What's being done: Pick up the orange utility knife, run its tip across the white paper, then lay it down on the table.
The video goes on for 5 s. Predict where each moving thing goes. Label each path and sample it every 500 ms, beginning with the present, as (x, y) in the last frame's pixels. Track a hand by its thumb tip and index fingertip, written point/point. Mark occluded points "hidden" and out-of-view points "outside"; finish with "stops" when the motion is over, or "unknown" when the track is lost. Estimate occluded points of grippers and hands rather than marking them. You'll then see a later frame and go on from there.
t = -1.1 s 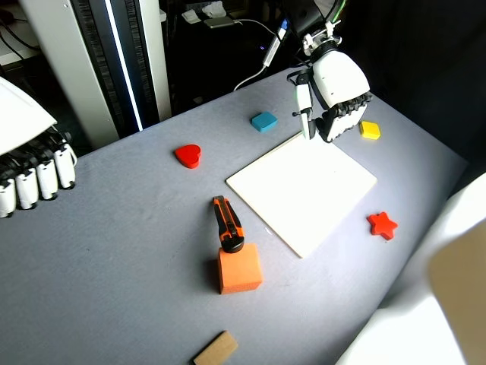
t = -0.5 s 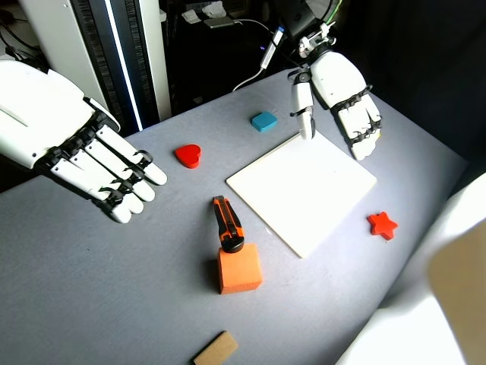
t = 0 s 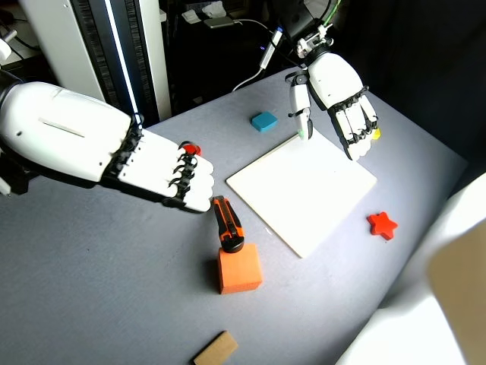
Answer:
orange and black utility knife: (229, 224) (229, 224) (229, 224) (229, 224) (229, 224) (229, 224) hidden hidden hidden (292, 182) (301, 170)
orange cube: (240, 269) (240, 269) (240, 269) (240, 269) (240, 269) (238, 270) (224, 273) (210, 275) (199, 278) stops
left robot hand: (156, 157)/(210, 168) (194, 173)/(226, 187) (231, 180)/(259, 190) (238, 190)/(270, 203) (240, 199)/(270, 214) (240, 200)/(269, 215) (243, 199)/(264, 211) (245, 198)/(260, 206) (256, 193)/(264, 199) (296, 170)/(305, 181) (312, 158)/(323, 168)
right robot hand: (305, 138)/(352, 158) (304, 141)/(351, 160) (300, 144)/(347, 163) (301, 142)/(352, 161) (300, 143)/(349, 162) (298, 144)/(347, 163) (299, 145)/(348, 164) (300, 145)/(350, 165) (305, 147)/(355, 166) (323, 153)/(376, 165) (331, 153)/(383, 165)

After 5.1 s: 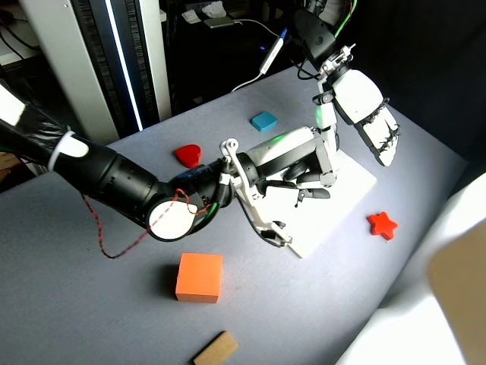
orange and black utility knife: (303, 167) (296, 168) (283, 174) (267, 185) (286, 158) hidden (212, 204) (209, 215) (206, 226) (204, 234) (204, 234)
orange cube: (199, 278) (199, 278) (199, 278) (199, 278) (199, 278) (199, 278) (198, 278) (198, 281) (199, 285) stops
left robot hand: (314, 156)/(326, 166) (306, 158)/(318, 167) (292, 163)/(304, 171) (276, 171)/(291, 180) (298, 146)/(314, 153) (246, 176)/(256, 182) (217, 189)/(226, 198) (216, 192)/(235, 205) (215, 196)/(244, 212) (211, 194)/(249, 211) (192, 166)/(227, 184)
right robot hand: (332, 153)/(384, 165) (329, 153)/(380, 166) (329, 152)/(380, 166) (329, 152)/(379, 166) (329, 152)/(379, 166) (325, 154)/(377, 169) (287, 150)/(333, 174) (286, 149)/(331, 174) (284, 149)/(330, 174) (283, 148)/(328, 174) (282, 148)/(321, 171)

